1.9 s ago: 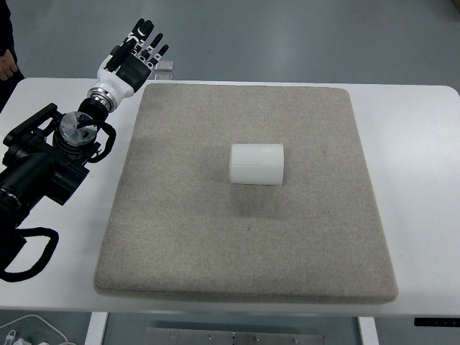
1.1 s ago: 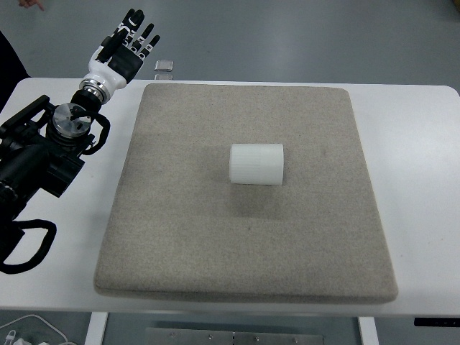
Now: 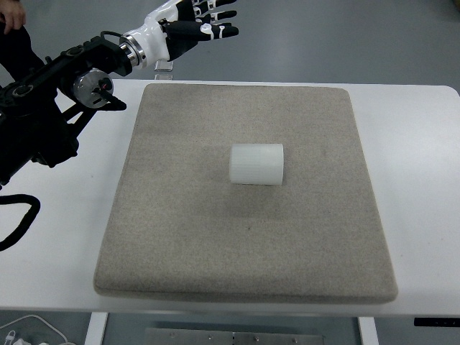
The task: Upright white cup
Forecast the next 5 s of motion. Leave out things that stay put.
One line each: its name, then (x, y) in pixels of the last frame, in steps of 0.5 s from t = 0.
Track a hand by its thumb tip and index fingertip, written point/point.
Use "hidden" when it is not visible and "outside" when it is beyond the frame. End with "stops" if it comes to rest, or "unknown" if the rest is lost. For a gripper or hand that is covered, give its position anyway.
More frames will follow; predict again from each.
white cup: (257, 164) (257, 164) (257, 164) (257, 164) (257, 164) (257, 164) (257, 164) (256, 165) (253, 167) (259, 141) (261, 111)
black and white robot hand: (237, 31)/(229, 0) (259, 65)/(268, 7) (274, 116)/(299, 59) (264, 133)/(292, 82) (264, 158)/(295, 114) (255, 170)/(287, 129) (256, 179)/(288, 140) (257, 185)/(288, 149) (254, 188)/(284, 154) (264, 161)/(289, 124) (268, 128)/(287, 87)
human hand: (6, 33)/(17, 29) outside (7, 0)/(19, 5) (2, 18)/(13, 9) outside outside outside outside outside outside outside

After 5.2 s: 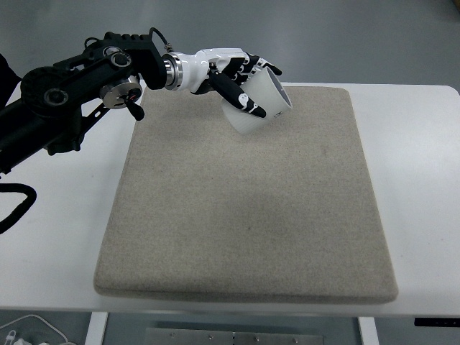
white cup: (257, 101) (231, 78) (221, 65) (199, 64) (205, 111) (217, 125) (230, 120) (226, 119) (218, 128) (217, 132) (216, 133)
black and white robot hand: (264, 115)/(281, 73) (235, 89)/(245, 42) (223, 76)/(228, 22) (203, 76)/(198, 21) (208, 123)/(208, 75) (221, 137)/(220, 90) (235, 132)/(231, 85) (232, 130)/(226, 83) (229, 129)/(218, 77) (227, 121)/(215, 70) (209, 78)/(188, 36)

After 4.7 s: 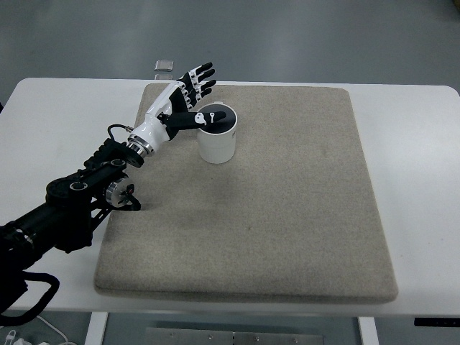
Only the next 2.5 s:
black and white robot hand: (225, 114)/(211, 64) (198, 54)/(172, 17) (188, 39)/(163, 18) (182, 39)/(163, 31) (165, 26)/(146, 21) (148, 15)/(126, 7)

